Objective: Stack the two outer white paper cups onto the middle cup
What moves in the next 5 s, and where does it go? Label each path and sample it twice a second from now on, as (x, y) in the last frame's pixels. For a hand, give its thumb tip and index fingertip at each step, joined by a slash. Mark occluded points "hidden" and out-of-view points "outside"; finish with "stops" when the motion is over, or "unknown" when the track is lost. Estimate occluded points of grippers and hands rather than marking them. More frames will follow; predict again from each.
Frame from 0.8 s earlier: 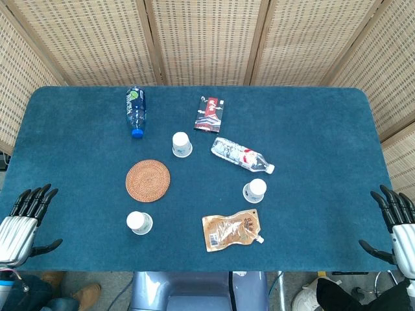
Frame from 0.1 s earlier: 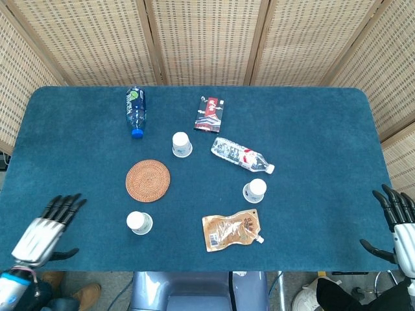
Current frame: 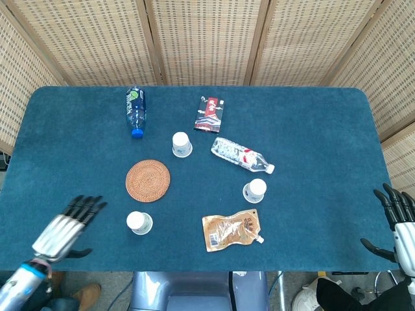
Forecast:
white paper cup: (139, 223) (139, 223) (139, 221) (148, 178) (174, 133) (176, 133) (180, 140) (182, 144) stops
left robot hand: (92, 249)/(107, 203) (130, 236)/(152, 209) (134, 229)/(145, 213) (144, 188)/(150, 170) (171, 142)/(176, 123) (174, 139)/(178, 121) (179, 141)/(187, 107) (163, 144)/(168, 98) (106, 166)/(98, 116) (64, 200)/(48, 150) (61, 202)/(45, 152)
right robot hand: (361, 239)/(373, 190) (361, 236)/(373, 187) (361, 235)/(373, 187) (361, 231)/(374, 183) (368, 225)/(385, 178) (371, 224)/(388, 176) (371, 224)/(389, 177) (367, 224)/(382, 177) (339, 222)/(338, 175) (288, 215)/(267, 176) (269, 208)/(246, 176)

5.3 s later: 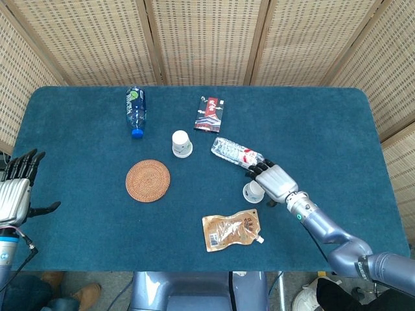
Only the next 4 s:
white paper cup: (255, 191) (256, 192) (248, 184) (222, 151) (191, 133) (184, 132) (179, 134) (181, 142) (182, 143)
left robot hand: (60, 202)/(45, 152) (60, 201)/(45, 152) (61, 201)/(46, 151) (62, 199)/(47, 149) (64, 197)/(50, 148) (62, 194)/(49, 147) (62, 194)/(48, 146) (64, 195)/(50, 148) (68, 196)/(56, 148)
right robot hand: (267, 204)/(246, 174) (264, 201)/(250, 179) (256, 192)/(245, 173) (230, 160)/(219, 140) (195, 142)/(184, 123) (187, 141)/(178, 123) (181, 143)/(171, 124) (188, 145)/(168, 108) (234, 145)/(210, 105)

